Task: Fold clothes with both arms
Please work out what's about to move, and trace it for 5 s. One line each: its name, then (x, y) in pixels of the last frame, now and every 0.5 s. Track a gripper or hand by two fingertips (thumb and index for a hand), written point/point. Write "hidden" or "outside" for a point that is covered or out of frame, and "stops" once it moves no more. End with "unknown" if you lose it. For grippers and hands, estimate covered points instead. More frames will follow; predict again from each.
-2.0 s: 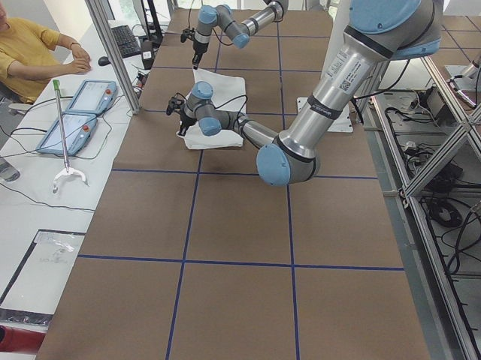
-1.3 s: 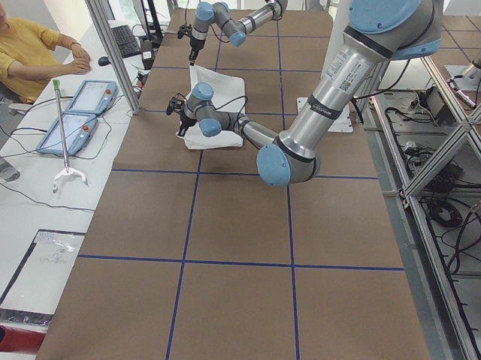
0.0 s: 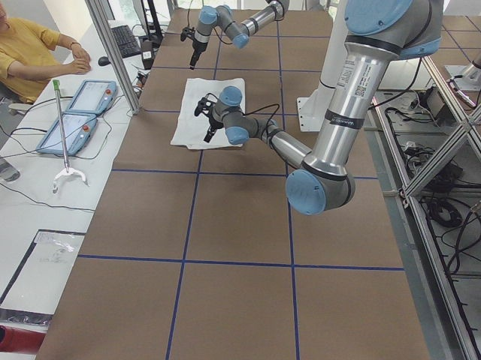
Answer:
white cloth: (211, 112) (211, 112) (211, 112) (211, 114) (210, 116) (209, 118) (203, 125) (195, 132) (187, 140) stops
robot's left gripper: (209, 141)/(217, 126) (236, 146)/(241, 131) (240, 147)/(243, 136) (241, 145)/(242, 139) (241, 143)/(241, 142) (220, 152)/(220, 151) (167, 164)/(168, 164) (144, 163)/(144, 163) (143, 164)/(149, 158) (144, 166)/(156, 154) (145, 167)/(157, 155)
robot's right gripper: (192, 70)/(197, 60) (194, 70)/(198, 61) (195, 70)/(199, 61) (195, 71)/(199, 62) (196, 72)/(200, 63) (198, 72)/(202, 63) (201, 74)/(204, 65) (205, 79)/(208, 70) (209, 89)/(214, 81) (211, 105)/(220, 99) (217, 115)/(226, 108)

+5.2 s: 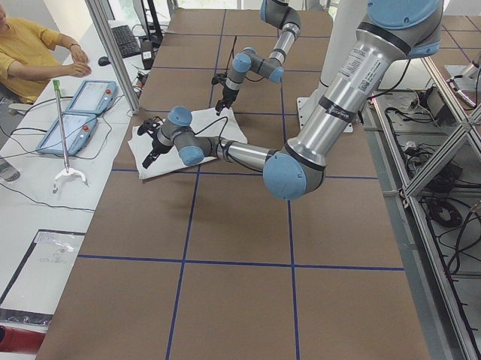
white cloth: (187, 140) (187, 140) (187, 140) (187, 140) (189, 139) (193, 136) (197, 133) (205, 129) (216, 125) (225, 121) (225, 121)
robot's left gripper: (146, 167)/(157, 155) (146, 168)/(157, 156) (146, 169)/(158, 157) (146, 169)/(158, 157) (146, 169)/(158, 157) (146, 168)/(158, 156) (149, 165)/(161, 153) (151, 164)/(162, 151) (152, 164)/(164, 151) (166, 154)/(177, 140) (206, 141)/(214, 124)
robot's right gripper: (219, 116)/(228, 109) (221, 117)/(230, 110) (221, 118)/(230, 111) (221, 119)/(229, 113) (222, 119)/(225, 117) (224, 118)/(225, 118) (228, 110)/(228, 109) (249, 95)/(250, 95) (264, 99)/(265, 99) (257, 98)/(260, 94) (253, 95)/(256, 89)

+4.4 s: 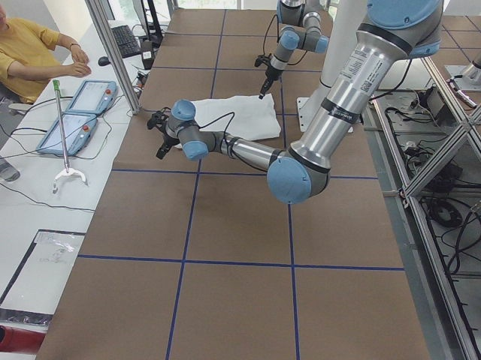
robot's left gripper: (163, 156)/(175, 142) (200, 142)/(209, 125) (253, 136)/(255, 118) (275, 136)/(272, 120) (277, 138)/(274, 123) (277, 138)/(275, 124) (277, 136)/(275, 125) (276, 137)/(275, 127) (275, 131)/(275, 130) stops
robot's right gripper: (259, 98)/(261, 95) (253, 95)/(256, 89) (256, 86)/(259, 81) (256, 84)/(259, 79) (257, 84)/(259, 80) (257, 84)/(260, 80) (257, 84)/(260, 80) (256, 85)/(259, 80) (256, 87)/(259, 81) (261, 94)/(267, 89) (263, 100)/(270, 95)

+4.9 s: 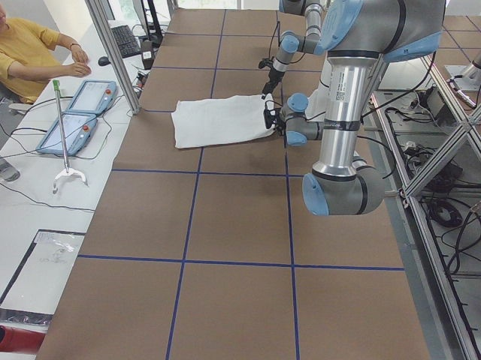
white cloth: (224, 121) (224, 121) (224, 121) (224, 121) (224, 121) (224, 121) (225, 121) (231, 121) (236, 121) stops
robot's left gripper: (275, 129)/(275, 128) (275, 129)/(274, 128) (274, 129)/(274, 128) (274, 129)/(274, 128) (274, 128)/(274, 128) (275, 125)/(274, 125) (280, 108)/(280, 108) (288, 93)/(288, 92) (279, 96)/(279, 95) (254, 108)/(254, 107) (235, 121)/(235, 120)
robot's right gripper: (263, 100)/(270, 94) (264, 103)/(271, 97) (264, 105)/(271, 99) (263, 106)/(270, 100) (263, 107)/(267, 103) (263, 105)/(264, 105) (264, 95)/(265, 94) (279, 78)/(280, 78) (271, 82)/(272, 82) (248, 88)/(248, 87) (230, 98)/(231, 97)

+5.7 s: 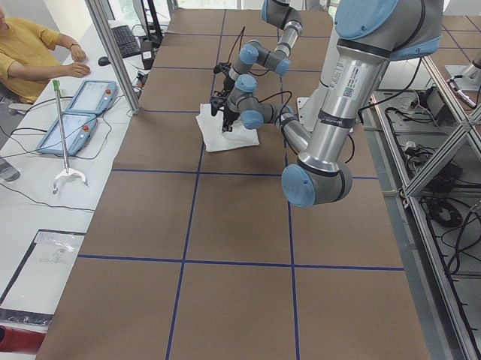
robot's left gripper: (223, 130)/(223, 130) (221, 132)/(221, 127) (214, 136)/(218, 121) stops
robot's right gripper: (218, 105)/(219, 105) (214, 107)/(217, 105) (214, 110)/(222, 103) (218, 119)/(225, 111) (214, 118)/(220, 109) (196, 109)/(202, 100) (194, 110)/(200, 101) (204, 116)/(209, 109) (207, 116)/(209, 111) (204, 110)/(204, 110) (200, 107)/(201, 106)

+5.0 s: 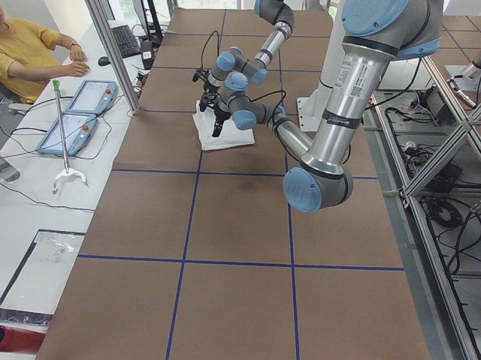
hand on the left: (83, 64)/(89, 69) (83, 64)/(89, 69) (83, 64)/(89, 69) (83, 64)/(89, 69) (83, 64)/(89, 69) (83, 64)/(89, 69) (66, 52)/(70, 55) (36, 32)/(34, 29) (13, 17)/(7, 10) (15, 18)/(9, 12) (16, 19)/(10, 14)
robot's left gripper: (214, 136)/(217, 121) (214, 136)/(217, 121) (214, 135)/(217, 120) (216, 133)/(220, 117) (207, 146)/(217, 131) (187, 197)/(202, 180) (203, 258)/(213, 234) (225, 270)/(230, 243) stops
robot's right gripper: (200, 106)/(201, 106) (203, 104)/(203, 104) (203, 102)/(204, 100) (196, 94)/(200, 86) (202, 60)/(202, 51) (217, 23)/(215, 15) (239, 8)/(237, 1) (248, 1)/outside stops

